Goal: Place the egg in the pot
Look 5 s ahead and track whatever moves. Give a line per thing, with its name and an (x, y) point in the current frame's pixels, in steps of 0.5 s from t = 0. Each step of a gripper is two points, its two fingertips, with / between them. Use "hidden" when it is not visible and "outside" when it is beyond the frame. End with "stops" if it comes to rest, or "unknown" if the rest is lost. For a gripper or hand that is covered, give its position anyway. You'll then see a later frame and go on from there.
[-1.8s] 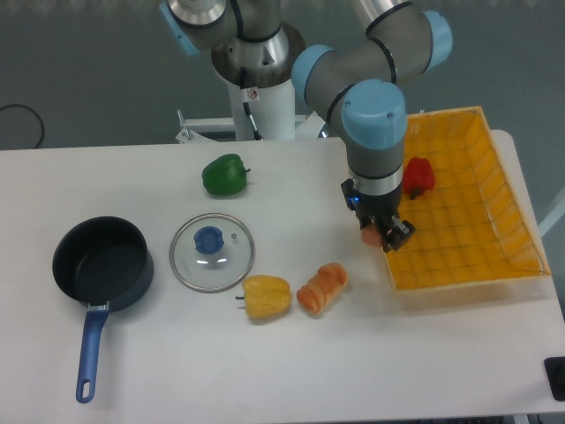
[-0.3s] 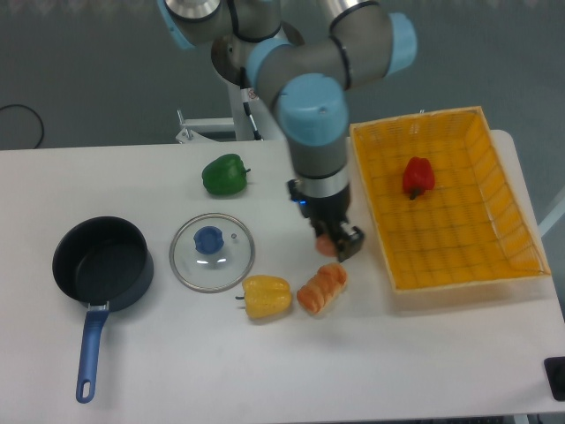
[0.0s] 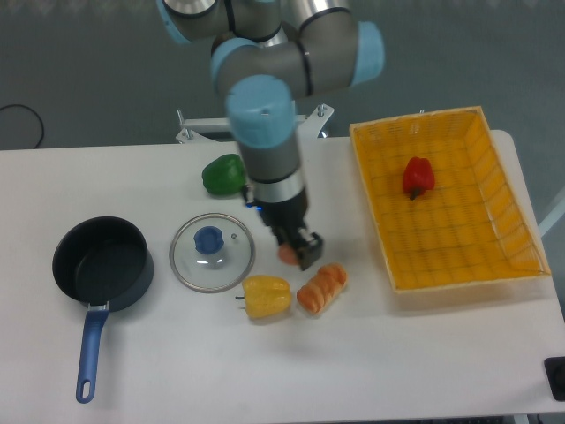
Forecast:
brown egg: (290, 253) (218, 255) (151, 255) (105, 248) (96, 246) (105, 252) (112, 257) (110, 258) stops
black robot gripper: (304, 264)/(287, 246) (230, 265)/(215, 247) (161, 264)/(148, 246) (111, 256)/(102, 239) (102, 255)/(94, 238) (109, 260)/(103, 243) (113, 266)/(110, 248) (104, 266)/(110, 249) stops

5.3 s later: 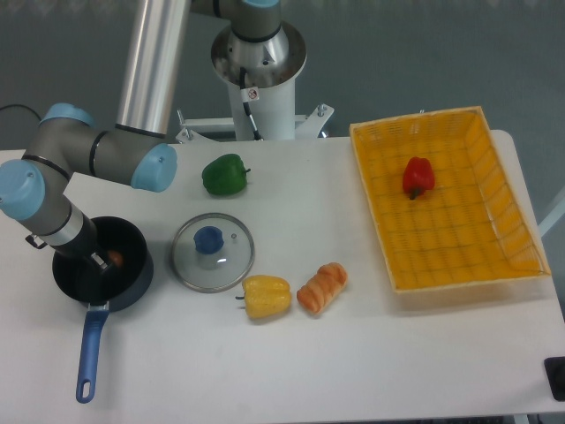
black robot gripper: (103, 269)/(109, 252) (103, 269)/(109, 252) (102, 269)/(108, 254) (100, 270)/(108, 255) (99, 268)/(107, 254) (102, 269)/(107, 258) (141, 268)/(147, 254) (180, 267)/(188, 251) (263, 268)/(267, 254) (328, 268)/(325, 256) (392, 268)/(383, 257)

